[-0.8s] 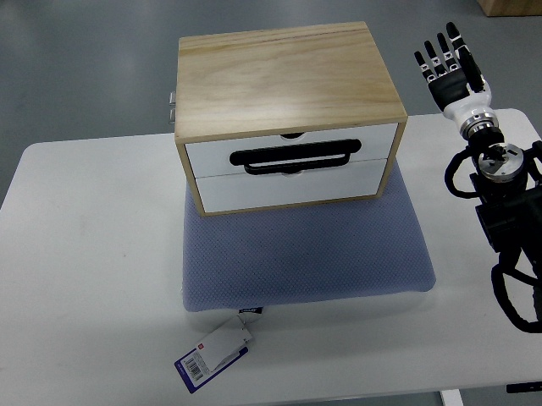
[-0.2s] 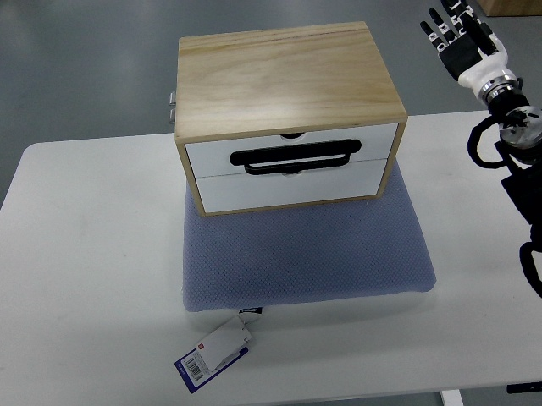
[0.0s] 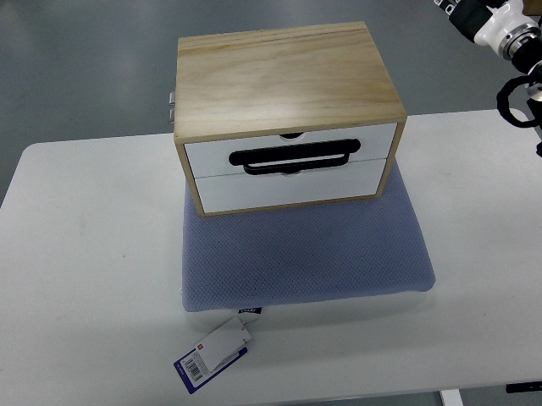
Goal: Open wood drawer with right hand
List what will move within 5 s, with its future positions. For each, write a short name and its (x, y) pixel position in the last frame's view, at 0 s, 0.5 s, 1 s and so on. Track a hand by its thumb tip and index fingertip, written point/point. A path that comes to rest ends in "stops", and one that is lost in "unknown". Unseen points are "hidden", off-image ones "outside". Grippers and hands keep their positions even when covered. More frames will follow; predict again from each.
white-fronted wooden drawer with black handle: (293, 151) (293, 151) (293, 151) (293, 151) (293, 151) (293, 151) (293, 151) (293, 156) (295, 164) (298, 170) (299, 173)
right robot hand: outside outside (226, 145)/(169, 80) (256, 182)/(213, 128) (284, 210)/(253, 163) (300, 207)/(270, 152) (309, 212)/(280, 166) (312, 220)/(281, 172) (311, 238)/(274, 191) (317, 250)/(275, 205) (319, 259)/(271, 213)

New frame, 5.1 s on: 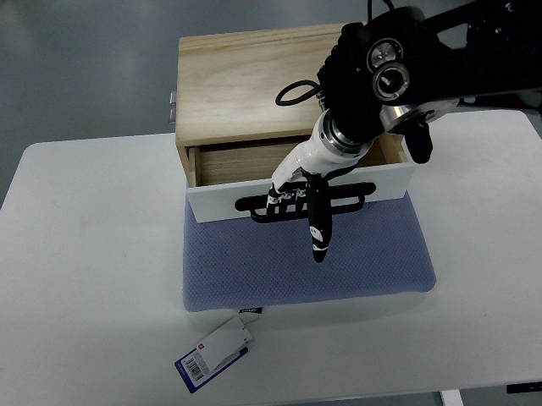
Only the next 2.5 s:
right robot hand: (318, 261)/(269, 214) (299, 182)/(252, 143) (280, 104)/(234, 72) (260, 26)/(216, 0) (385, 19)/(353, 0) (485, 14)/(464, 0)

